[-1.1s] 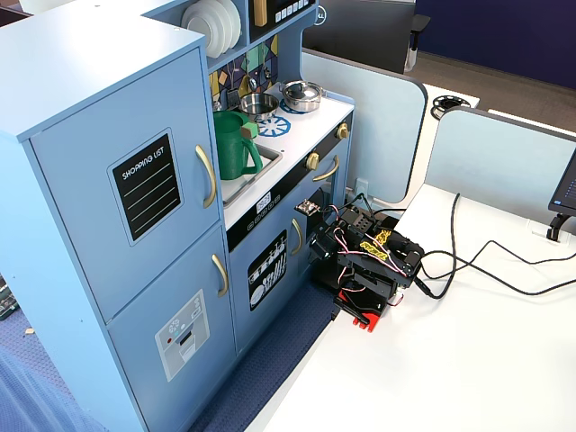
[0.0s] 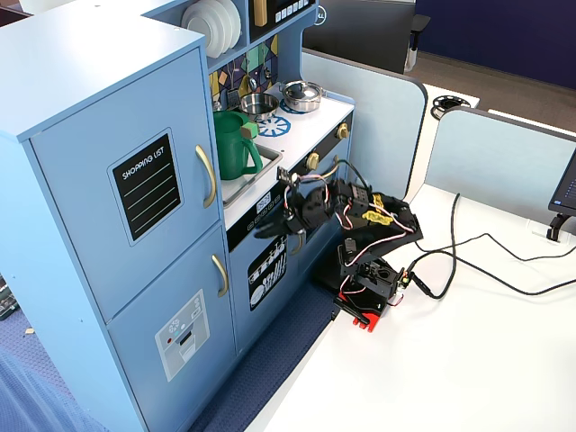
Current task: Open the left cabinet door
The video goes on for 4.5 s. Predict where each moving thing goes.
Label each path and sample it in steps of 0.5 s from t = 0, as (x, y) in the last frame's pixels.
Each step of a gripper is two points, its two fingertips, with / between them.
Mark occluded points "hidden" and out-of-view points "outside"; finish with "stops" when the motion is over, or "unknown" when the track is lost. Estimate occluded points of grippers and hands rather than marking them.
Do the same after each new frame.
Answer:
blue cabinet door with shopping list: (135, 180) (135, 180) (135, 180) (142, 183) (152, 186) (150, 185) (150, 185) (174, 219) (173, 226) (173, 226)
black robot gripper: (256, 229)/(255, 236) (233, 200)/(233, 215) (212, 183)/(213, 205) (207, 198)/(211, 223) (228, 206)/(237, 233) (243, 185)/(249, 210) (230, 174)/(231, 200) (249, 229)/(258, 252) (255, 214)/(261, 232) (311, 257)/(313, 262)

